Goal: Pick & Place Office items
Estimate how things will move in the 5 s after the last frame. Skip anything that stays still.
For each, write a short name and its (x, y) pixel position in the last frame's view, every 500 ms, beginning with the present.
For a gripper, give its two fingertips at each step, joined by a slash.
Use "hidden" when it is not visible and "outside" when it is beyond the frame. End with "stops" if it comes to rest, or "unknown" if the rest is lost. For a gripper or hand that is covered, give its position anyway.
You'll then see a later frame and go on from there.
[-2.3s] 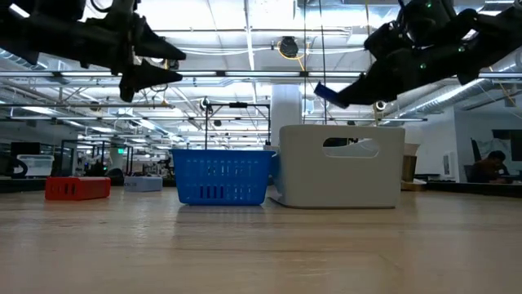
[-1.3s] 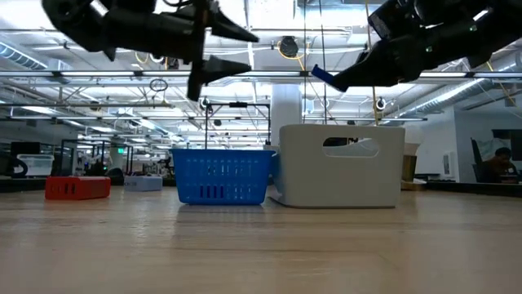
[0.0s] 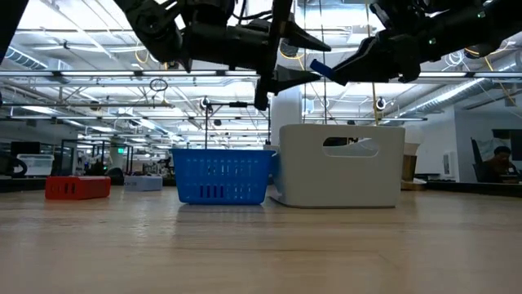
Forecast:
small blue box with white label: (328, 72) (328, 74) (328, 75) (327, 58) (327, 42) (302, 26) (292, 18) (302, 6) (254, 4) (193, 29) (174, 64)
robot's left gripper: (320, 75)/(329, 49) (322, 77)/(330, 49) (322, 74)/(327, 59) (322, 70)/(325, 62) (317, 43)/(318, 37) (285, 17)/(286, 12) (282, 16)/(283, 11) (289, 0)/outside (255, 11)/(255, 6) (171, 28)/(170, 23) (153, 64)/(151, 59)
robot's right gripper: (332, 76)/(331, 74) (331, 79)/(330, 76) (331, 79)/(330, 76) (331, 76)/(330, 75) (349, 51)/(345, 58) (375, 45)/(369, 55) (393, 55)/(386, 66) (391, 67)/(384, 78) (391, 67)/(384, 79) (390, 63)/(383, 76) (390, 62)/(383, 74)

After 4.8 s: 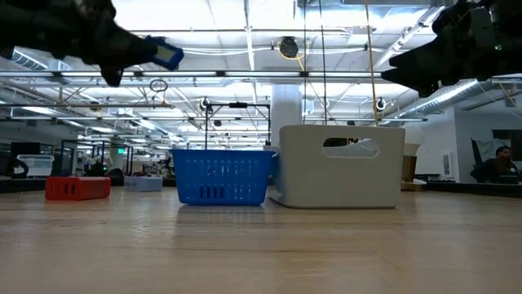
small blue box with white label: (164, 53) (188, 79) (212, 105) (237, 131) (238, 157) (237, 169) (233, 183) hidden hidden hidden hidden
robot's left gripper: (158, 54)/(157, 49) (158, 91)/(156, 84) (206, 104)/(205, 98) (235, 132)/(234, 127) (240, 159)/(240, 155) (240, 160)/(240, 155) (241, 163)/(243, 161) (241, 133)/(244, 129) (203, 24)/(199, 13) (155, 24)/(145, 12) (137, 43)/(128, 33)

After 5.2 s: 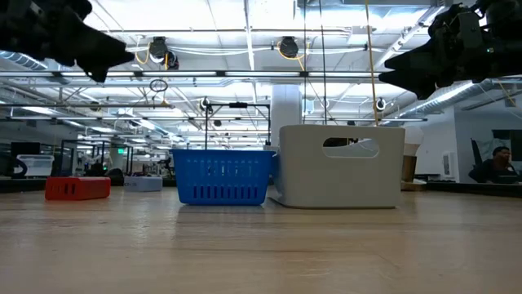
robot's left gripper: (135, 58)/(127, 49) (139, 75)/(132, 66) stops
robot's right gripper: (385, 64)/(380, 77) (385, 64)/(380, 77) (409, 13)/(389, 36) outside outside outside outside outside outside outside outside

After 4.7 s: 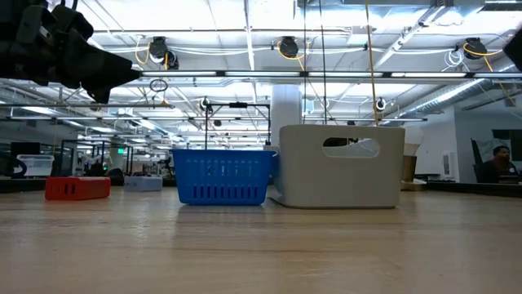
small yellow and white pack: hidden hidden (472, 69) (414, 88) (387, 95) (372, 99) (368, 98) (353, 103) (329, 113) hidden hidden
robot's right gripper: outside outside (464, 88)/(454, 93) (393, 78)/(389, 83) (366, 77)/(363, 82) (363, 89)/(361, 93) (361, 89)/(359, 93) (354, 83)/(350, 89) (324, 90)/(320, 96) (308, 140)/(308, 142) (313, 152)/(313, 153)

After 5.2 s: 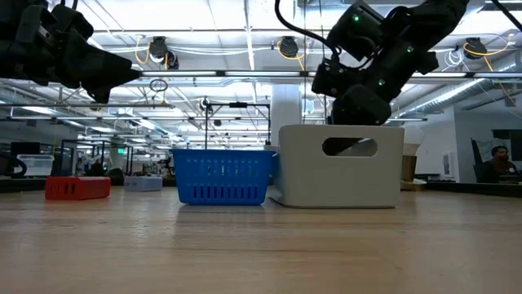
robot's right gripper: (318, 156)/(318, 157) (325, 162)/(324, 162) (333, 167)/(331, 167) (333, 167)/(331, 167) (332, 166)/(330, 166) (331, 166)/(329, 166) (331, 166)/(329, 165) (328, 164)/(326, 163) (324, 136)/(322, 139) (323, 93)/(322, 101) (341, 74)/(338, 84)

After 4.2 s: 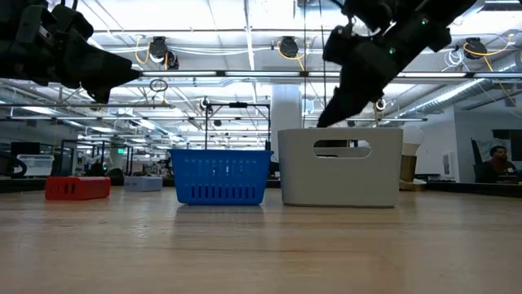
robot's left gripper: (140, 75)/(132, 66) (140, 75)/(132, 66) (140, 75)/(132, 66) (140, 75)/(132, 66) (140, 72)/(133, 63) (141, 61)/(134, 49) (141, 73)/(134, 57) (147, 84)/(140, 52) outside outside outside
robot's right gripper: (322, 120)/(321, 125) (327, 83)/(326, 92) (354, 67)/(350, 78) (400, 34)/(382, 54) (437, 21)/(407, 46) (440, 19)/(408, 42) stops

